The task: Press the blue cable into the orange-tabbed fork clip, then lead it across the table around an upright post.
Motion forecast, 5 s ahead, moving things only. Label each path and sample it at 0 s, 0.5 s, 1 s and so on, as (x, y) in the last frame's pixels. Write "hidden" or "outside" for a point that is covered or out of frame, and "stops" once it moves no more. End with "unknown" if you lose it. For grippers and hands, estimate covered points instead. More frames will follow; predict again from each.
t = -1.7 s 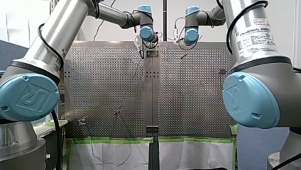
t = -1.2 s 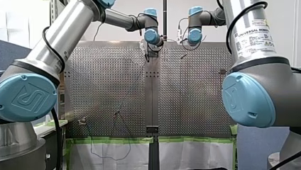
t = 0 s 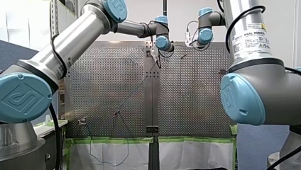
blue cable: (133, 108) (133, 110) (134, 112) (134, 113) (135, 113) (135, 114) (137, 114) (140, 113) (145, 111) (147, 110) (149, 110)
robot's left gripper: (171, 48) (170, 48) (171, 58) (172, 63) (171, 67) (171, 67) (172, 67) (170, 69) stops
robot's right gripper: (201, 44) (203, 48) (203, 51) (203, 55) (201, 61) (200, 69) (201, 78) (202, 90) (208, 102) (209, 106) (210, 112)

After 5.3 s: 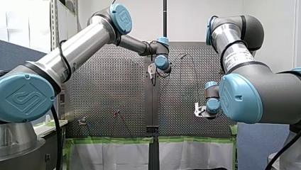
robot's left gripper: (168, 69) (167, 70) (158, 68) (154, 60) (154, 57) (161, 54) (161, 52) (160, 53) (164, 53) (164, 53) (171, 56)

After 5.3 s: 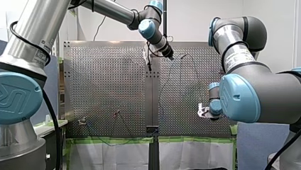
robot's left gripper: (171, 55) (171, 55) (171, 56) (171, 56) (174, 61) (176, 55) (178, 54) (180, 52) (178, 55) (175, 55) (173, 55)

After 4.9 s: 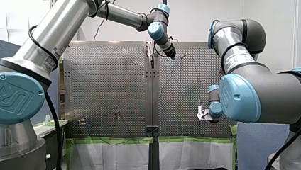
robot's left gripper: (173, 55) (173, 55) (179, 58) (178, 56) (178, 55) (179, 59) (178, 61) (173, 54) (175, 41) (176, 40) (175, 50)

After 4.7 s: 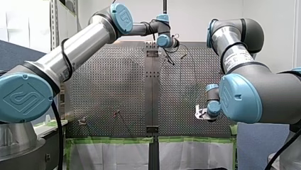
robot's left gripper: (176, 43) (175, 54) (174, 67) (176, 71) (173, 68) (175, 61) (174, 56) (172, 57) (173, 67) (173, 64) (175, 70)

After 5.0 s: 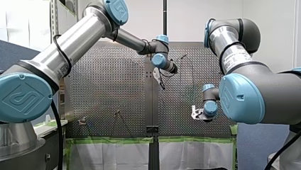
blue cable: (152, 107) (152, 107) (154, 107) (155, 108) (156, 107) (157, 107) (158, 107) stops
robot's left gripper: (175, 70) (172, 67) (171, 71) (168, 72) (166, 72) (164, 75) (163, 76) (165, 75) (167, 67) (166, 49) (172, 46)
robot's right gripper: (207, 119) (209, 119) (214, 127) (223, 135) (234, 139) (232, 138) (231, 138) (229, 138) stops

